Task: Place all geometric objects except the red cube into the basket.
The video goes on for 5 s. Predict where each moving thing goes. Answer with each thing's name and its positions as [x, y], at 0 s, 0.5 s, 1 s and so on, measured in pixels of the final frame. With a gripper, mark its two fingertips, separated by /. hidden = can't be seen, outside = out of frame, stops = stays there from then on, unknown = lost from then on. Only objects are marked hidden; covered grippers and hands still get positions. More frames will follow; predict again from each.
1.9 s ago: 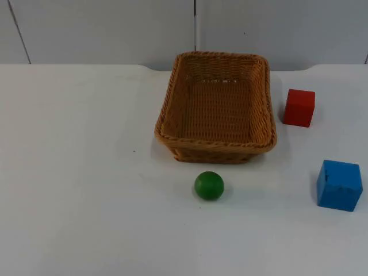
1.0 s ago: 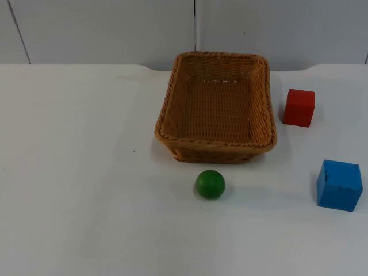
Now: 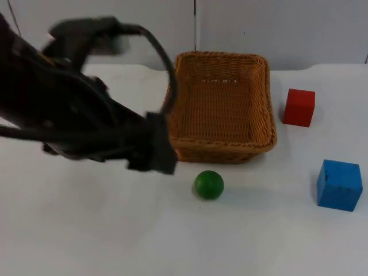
green ball: [209, 185] [210, 185] [210, 185] hidden [220, 184] hidden [217, 205] [216, 168] [214, 131] [214, 104] [218, 116]
robot's left gripper: [115, 158]/[165, 166] [182, 176]/[231, 188] [205, 187]/[251, 198] [204, 179]/[248, 190] [205, 169]/[248, 180] [204, 179]/[243, 189] [215, 204]/[240, 211] [198, 152]/[224, 167] [177, 101]/[201, 110] [211, 106]/[231, 114] [202, 113]/[235, 128]

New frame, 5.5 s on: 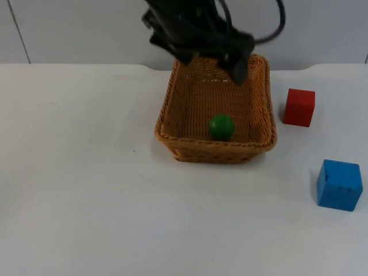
green ball: [221, 128] [237, 129] [246, 129] stops
blue cube: [339, 185] [339, 185] [339, 185] [339, 185] [339, 185] [339, 185] [339, 185] [339, 185] [339, 168] [353, 133] [340, 83]
robot's left gripper: [197, 61]/[237, 75] [117, 60]/[163, 73] outside/[28, 92] outside outside stops
robot's right gripper: outside outside outside outside outside outside outside [330, 161]/outside [321, 186]/[350, 192] [363, 94]/outside [340, 82]/outside

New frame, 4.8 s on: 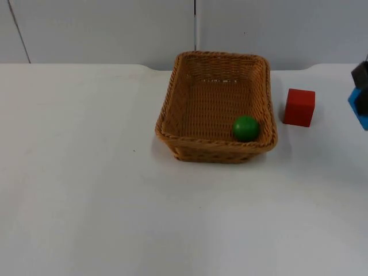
blue cube: [367, 104] [300, 51] [244, 84] [221, 101] stops
robot's right gripper: outside [281, 59]/[307, 58] [214, 74]/[235, 72] [205, 100]/[236, 94] outside outside outside outside outside outside outside

